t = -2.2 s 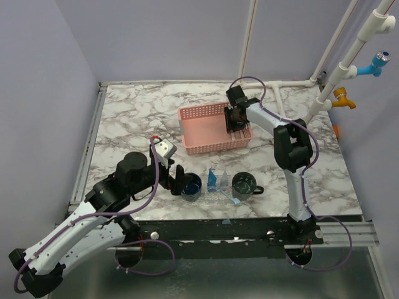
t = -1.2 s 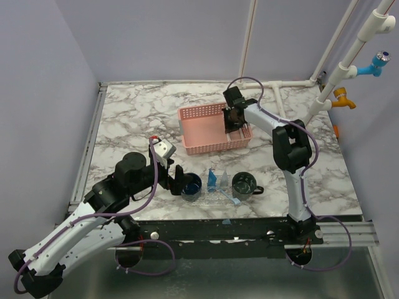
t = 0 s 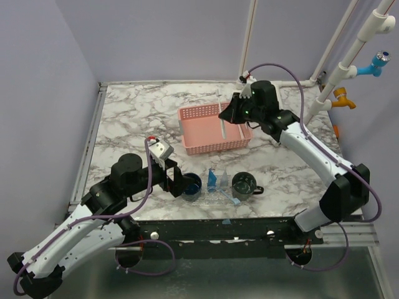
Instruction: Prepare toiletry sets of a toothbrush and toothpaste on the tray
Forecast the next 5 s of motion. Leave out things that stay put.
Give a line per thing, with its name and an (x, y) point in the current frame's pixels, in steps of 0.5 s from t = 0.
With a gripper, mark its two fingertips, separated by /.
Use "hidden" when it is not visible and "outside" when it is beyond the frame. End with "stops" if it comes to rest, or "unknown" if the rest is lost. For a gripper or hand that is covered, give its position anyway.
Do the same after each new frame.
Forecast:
white toothbrush: (221, 115) (217, 133) (214, 165) (210, 200) (203, 210) (199, 213) (198, 211) (198, 209) (197, 206) (197, 198) (199, 188)
robot's left gripper: (178, 164)/(194, 180) (182, 163)/(195, 180) (184, 169)/(192, 189) (183, 178)/(188, 197) (183, 189)/(184, 207) (182, 196)/(182, 208) (181, 201)/(181, 205) (182, 202)/(182, 203) (182, 198)/(182, 199) (187, 188)/(188, 189) (190, 182)/(192, 183)
robot's right gripper: (221, 116)/(221, 116) (215, 134)/(215, 134) (217, 164)/(217, 164) (212, 205)/(212, 205) (203, 213)/(203, 212) (200, 216)/(200, 216) (199, 216)/(199, 215) (200, 217)/(197, 209) (200, 194)/(204, 182) (210, 169)/(220, 161) (219, 165)/(230, 161)

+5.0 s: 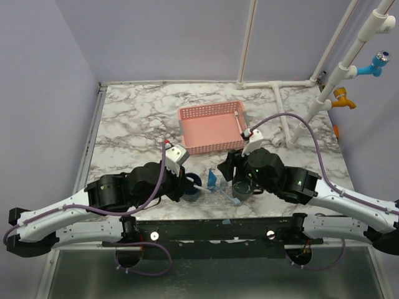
white toothbrush: (199, 188) (202, 188) (205, 189) (206, 189) (207, 190) (208, 191) (209, 191) (209, 193) stops
robot's left gripper: (191, 182)/(192, 183) (196, 183)/(197, 184) (200, 185)/(202, 186) (202, 184)/(203, 185) (204, 186)/(205, 186) (205, 187)/(206, 188) (207, 188)/(208, 189) (205, 189)/(209, 191) (204, 191)/(207, 193) (199, 185)/(210, 192) (195, 172)/(212, 184)
robot's right gripper: (219, 165)/(231, 161) (222, 162)/(234, 160) (224, 162)/(236, 160) (225, 163)/(237, 161) (225, 164)/(237, 162) (225, 164)/(237, 162) (225, 165)/(237, 162) (224, 164)/(236, 162) (223, 164)/(236, 162) (222, 165)/(235, 163) (221, 155)/(236, 151)

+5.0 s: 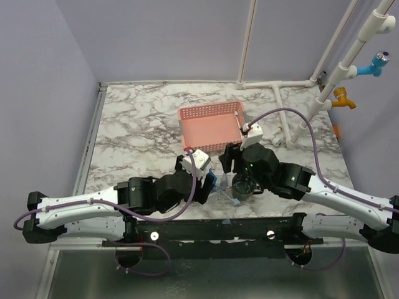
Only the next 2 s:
robot's left gripper: (196, 172)/(212, 184) (174, 150)/(194, 160) (149, 134)/(172, 140) (136, 133)/(161, 139) (137, 140)/(161, 148)
robot's right gripper: (221, 155)/(236, 151) (241, 131)/(258, 130) (262, 116)/(279, 118) (262, 114)/(284, 112) (264, 121)/(286, 118)

